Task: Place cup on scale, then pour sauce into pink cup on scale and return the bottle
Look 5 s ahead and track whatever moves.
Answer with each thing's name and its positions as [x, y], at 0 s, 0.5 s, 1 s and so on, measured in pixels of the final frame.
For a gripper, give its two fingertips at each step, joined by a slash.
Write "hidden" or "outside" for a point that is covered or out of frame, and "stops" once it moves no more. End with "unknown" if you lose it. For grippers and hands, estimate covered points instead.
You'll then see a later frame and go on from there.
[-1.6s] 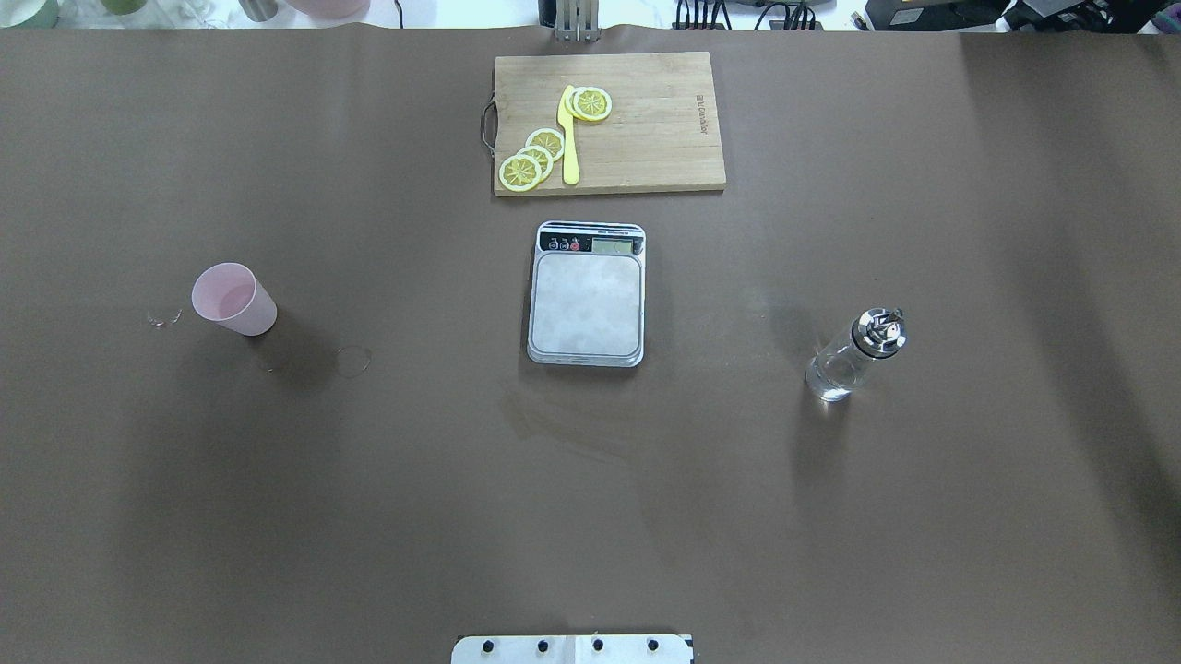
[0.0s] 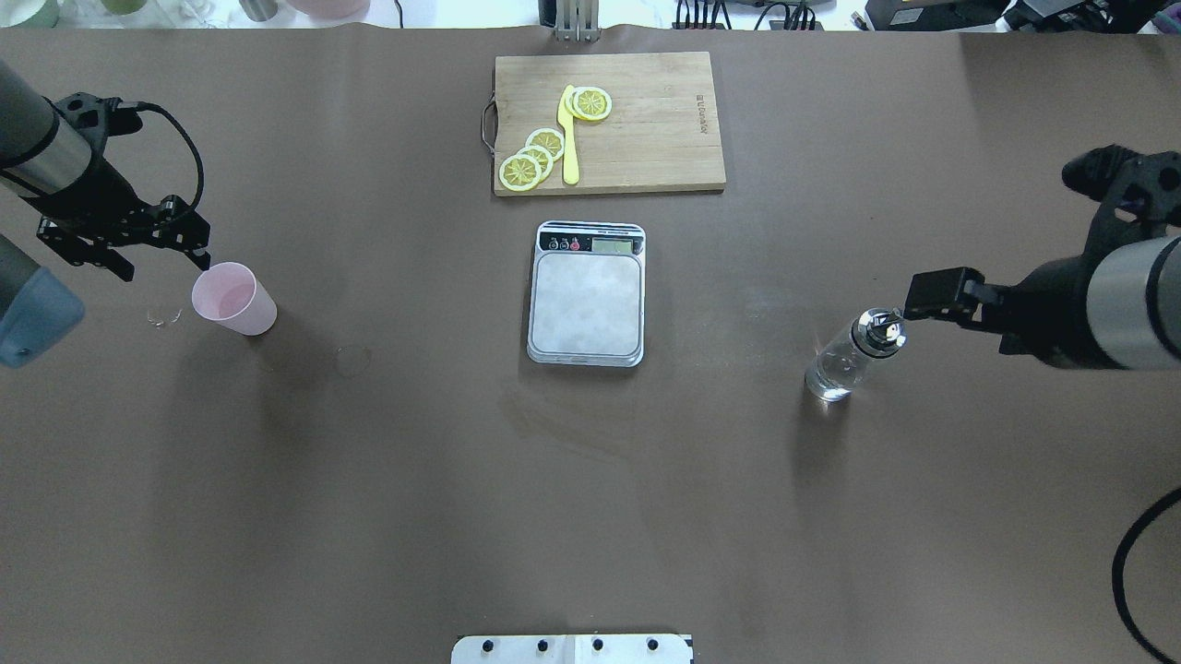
pink plastic cup: [234, 299] [234, 299] [234, 299] [234, 299] [236, 299] [244, 296] [272, 283] [371, 267] [469, 252] [548, 250] [596, 263]
robot's left gripper: [132, 274]/[205, 264] [162, 281]/[225, 272] [173, 284]/[224, 278] [178, 293]/[226, 289] [193, 304]/[230, 301] [213, 304]/[214, 304] [242, 286]/[244, 286] [334, 268]/[336, 268] [445, 258]/[447, 258] [521, 257]/[522, 256] [572, 277]/[573, 276]
robot's right gripper: [910, 312]/[998, 342] [854, 423]/[949, 438] [858, 452]/[948, 463] [848, 456]/[930, 463] [844, 438]/[925, 443] [857, 410]/[940, 415] [845, 403]/[922, 404] [829, 398]/[902, 392] [827, 371]/[901, 362] [838, 349]/[913, 341] [819, 338]/[892, 331]

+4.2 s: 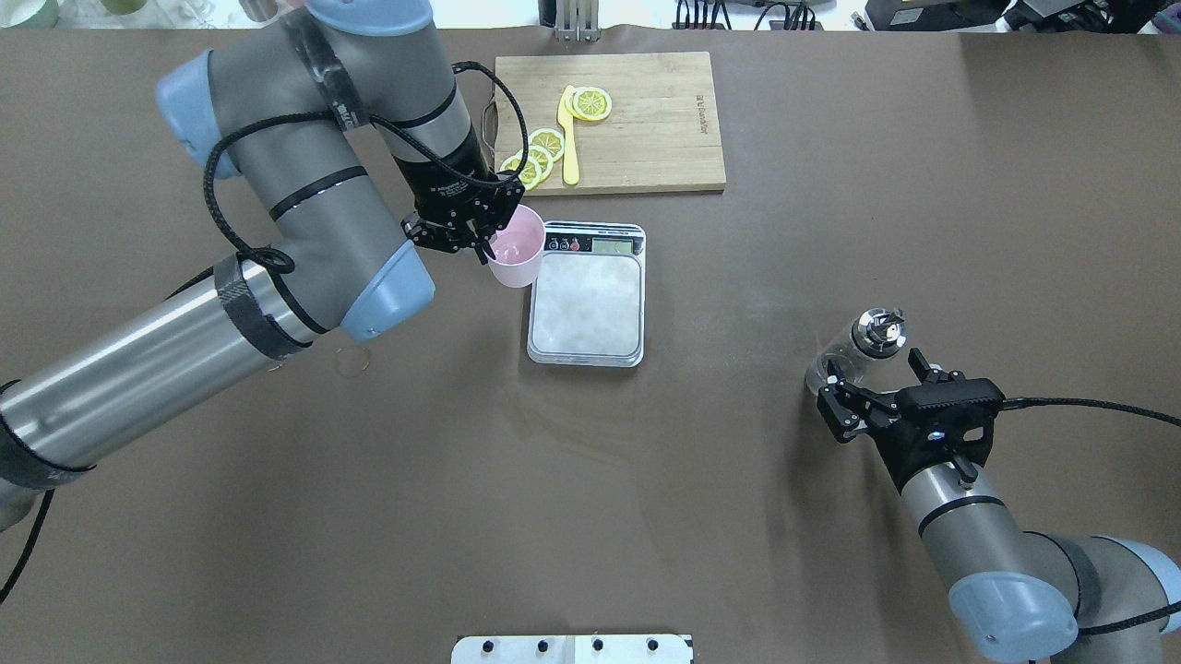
pink plastic cup: [515, 245] [579, 253] [608, 274] stops
glass bottle with metal spout: [854, 358] [853, 353] [851, 352] [852, 352] [854, 347] [857, 338] [859, 311] [812, 248] [772, 197] [777, 192] [775, 224]
robot's left gripper: [485, 256]/[487, 256] [552, 263]/[553, 262] [583, 288]/[585, 287] [588, 295]/[591, 293] [553, 281]/[612, 251] [484, 263]/[559, 246] [370, 238]/[450, 235] [237, 201]/[317, 211] [67, 138]/[150, 158] outside outside
robot's right gripper: [831, 361]/[906, 352] [835, 342]/[909, 334] [811, 338]/[884, 330] [808, 341]/[880, 332] [814, 342]/[884, 333] [822, 331]/[873, 324] [824, 300]/[881, 291] [782, 242]/[839, 231] [738, 205]/[792, 184] [745, 196]/[789, 160] [747, 232]/[777, 192]

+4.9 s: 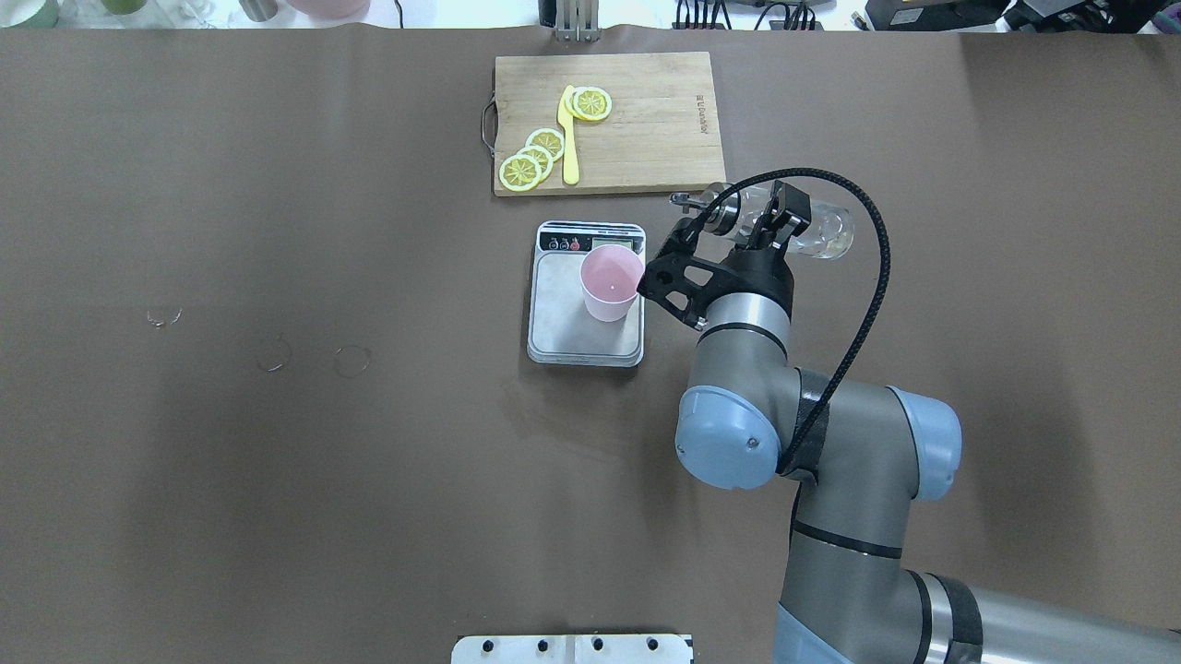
glass bottle with metal spout: [777, 221] [762, 243] [756, 245] [751, 238] [746, 229] [747, 227] [750, 232] [787, 220] [857, 203] [906, 218] [927, 228]
robot's right gripper: [748, 228]/[779, 188] [739, 253]/[760, 213] [739, 256]/[751, 215] [736, 249]/[739, 208] [732, 243]/[727, 201] [732, 240]/[730, 198] [730, 243]/[745, 201] [751, 230]/[785, 188] [833, 207]/[886, 172] [885, 217]/[946, 198] [898, 223]/[955, 217]

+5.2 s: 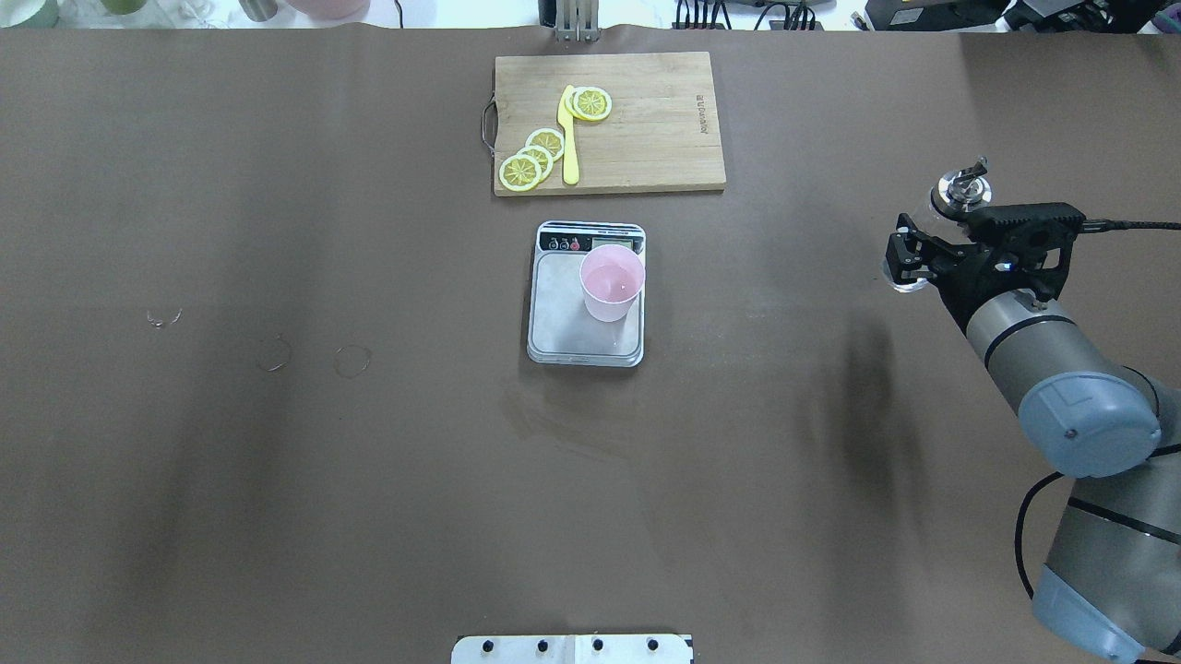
glass bottle with metal spout: [932, 231] [928, 248] [926, 261] [926, 268] [926, 271] [926, 271] [926, 271] [922, 273] stops
robot's right gripper: [902, 220]/[957, 217] [898, 240]/[951, 237] [896, 253]/[948, 250] [898, 258]/[948, 256] [897, 262]/[947, 260] [898, 263]/[948, 261] [896, 262]/[946, 260] [891, 260]/[944, 257] [885, 261]/[955, 258] [884, 273]/[956, 271] [900, 291]/[972, 288]

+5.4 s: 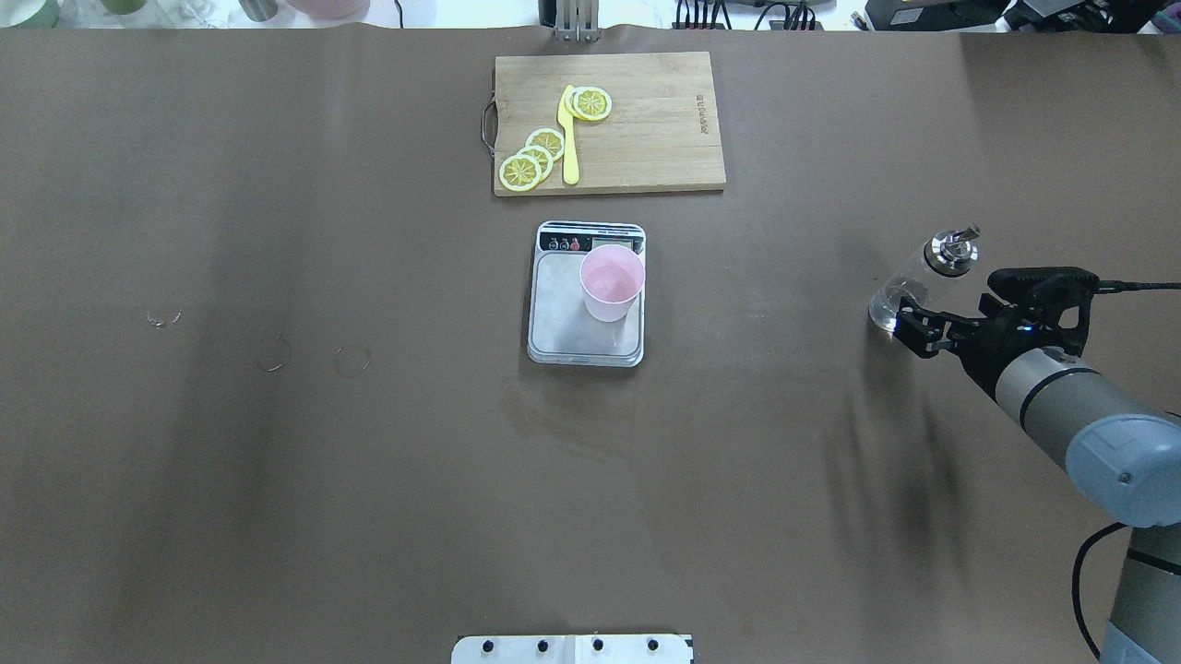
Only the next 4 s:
robot's right gripper: [903, 302]/[977, 300] [934, 320]/[1014, 317] [1000, 277]/[1089, 276] [1131, 215]/outside outside outside outside outside outside

